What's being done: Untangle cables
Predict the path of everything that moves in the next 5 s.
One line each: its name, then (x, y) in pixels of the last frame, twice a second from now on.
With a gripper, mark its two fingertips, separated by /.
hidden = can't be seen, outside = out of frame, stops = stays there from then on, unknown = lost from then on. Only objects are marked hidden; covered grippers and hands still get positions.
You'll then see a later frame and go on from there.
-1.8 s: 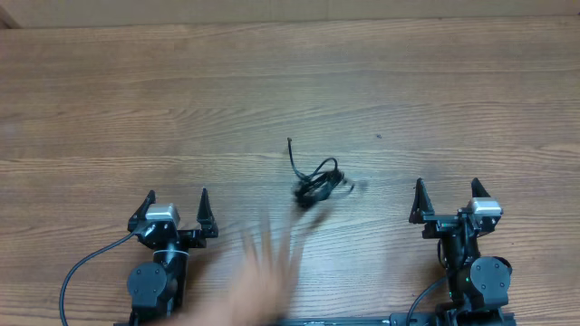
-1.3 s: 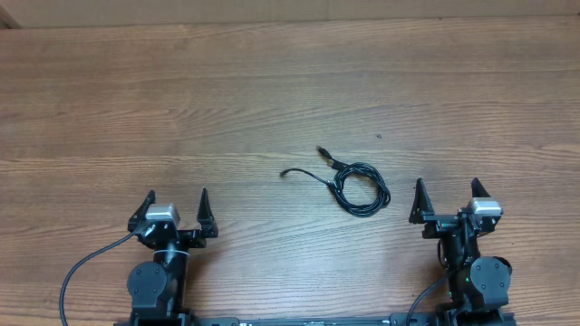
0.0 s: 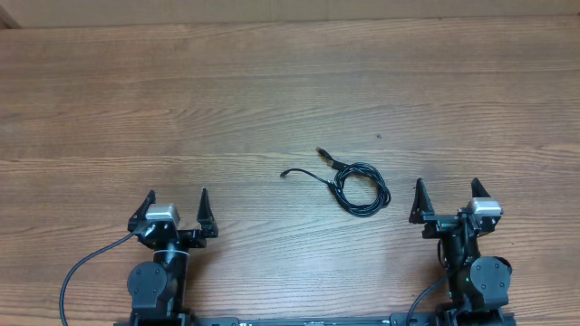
robot's left gripper: (156, 192)/(204, 190) (156, 192)/(204, 190) (156, 192)/(204, 190) (156, 192)/(204, 190) (156, 192)/(204, 190) (202, 186)/(245, 209) (198, 181)/(243, 209) (215, 164)/(252, 176) (265, 152)/(286, 153) (322, 185)/(353, 185) (312, 200)/(345, 196)

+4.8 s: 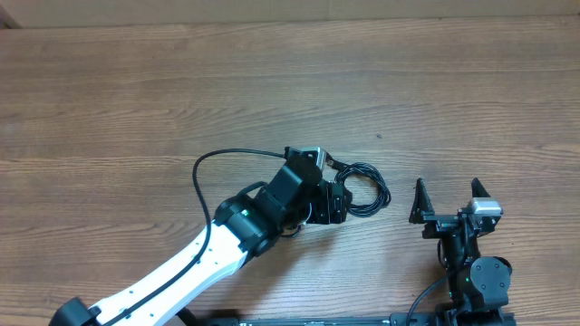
black cable bundle: (353, 185) (353, 185) (322, 192) (292, 200) (277, 203) (277, 203) (277, 203) (277, 203) (284, 203) (292, 204) (324, 176)
robot's left gripper: (315, 196)/(349, 196) (319, 194)/(352, 188) (335, 192)/(336, 192) (277, 188)/(278, 188) (251, 216)/(289, 195) (258, 224)/(295, 203) (276, 222)/(314, 205) (292, 211)/(310, 200) (306, 204)/(306, 204) (309, 190)/(309, 188) (302, 171)/(324, 136)

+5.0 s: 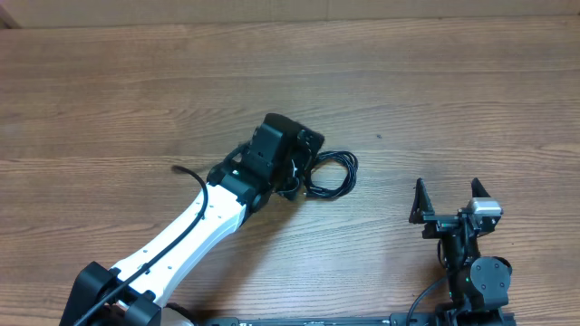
black cable bundle: (324, 176) (324, 176) (324, 176) (326, 182) (311, 189) (307, 196) stops
robot's left gripper: (302, 171)/(324, 136) (299, 131)/(328, 162) (313, 138)/(329, 163) (322, 167)/(322, 167) (297, 181)/(298, 181) (275, 180)/(315, 171) (276, 197)/(317, 190) (286, 214)/(328, 211) (290, 198)/(327, 194) (293, 198)/(322, 192) (290, 197)/(322, 186)

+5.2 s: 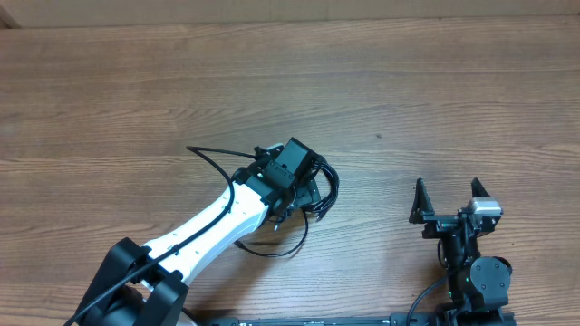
black cable bundle: (306, 197) (304, 197) (301, 196) (299, 196) (298, 197) (296, 198) (297, 197) (298, 195) (296, 191) (290, 183) (293, 168)
robot's left gripper: (274, 200)/(308, 187) (277, 195)/(300, 186) (288, 192)/(289, 192) (280, 193)/(280, 193) (273, 197)/(296, 191) (277, 188)/(302, 181) (282, 193)/(299, 188) (290, 192)/(291, 191) (283, 197)/(284, 197) (268, 176)/(269, 176) (267, 165)/(268, 165)
robot's right gripper: (422, 181)/(471, 181) (422, 181)/(471, 181) (422, 181)/(471, 181) (422, 181)/(471, 181) (433, 178)/(485, 183) (414, 183)/(459, 181) (373, 214)/(393, 199) (358, 248)/(367, 223) (359, 247)/(366, 226) (365, 233)/(376, 232) (385, 224)/(405, 208)

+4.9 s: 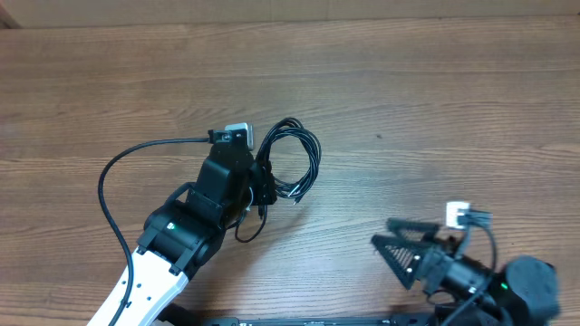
black cable bundle: (286, 167) (320, 173) (354, 180) (357, 180) (353, 179) (355, 173) (357, 163) (327, 175) (319, 180) (324, 179) (318, 175)
robot's left gripper: (267, 165)/(267, 165) (288, 162)/(289, 162) (333, 173)/(334, 173) (334, 178)/(334, 178) (327, 173)/(327, 173) (316, 176)/(316, 177) (342, 181)/(342, 181) (311, 192)/(311, 192) (292, 186)/(292, 186) (302, 190)/(302, 190) (302, 187)/(302, 187)
robot's right gripper: (374, 237)/(388, 221) (375, 201)/(400, 201) (358, 204)/(372, 202) (350, 196)/(351, 196) (347, 177)/(347, 177) (353, 165)/(353, 165) (372, 137)/(372, 137) (366, 143)/(383, 149) (370, 183)/(386, 189) (340, 189)/(352, 195) (330, 194)/(330, 194)

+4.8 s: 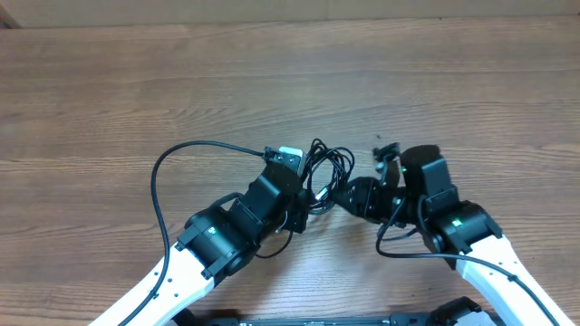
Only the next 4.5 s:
black cable bundle: (324, 179) (310, 168) (288, 170) (287, 180) (316, 200) (323, 204) (316, 200) (295, 208) (236, 191) (281, 175)
robot's left gripper: (300, 189)/(300, 189) (303, 185)/(303, 185) (274, 189)/(275, 189) (289, 189)/(289, 189) (307, 215)/(307, 215) (321, 220)/(321, 220) (289, 185)/(294, 186) (260, 204)/(260, 204) (250, 181)/(251, 181) (250, 193)/(290, 184)
robot's right gripper: (331, 197)/(337, 200) (324, 166)/(324, 166) (322, 201)/(322, 201) (335, 213)/(341, 213) (347, 192)/(365, 188) (350, 192)/(350, 192) (334, 201)/(334, 201) (341, 220)/(341, 220) (359, 208)/(359, 208) (360, 214)/(360, 214)

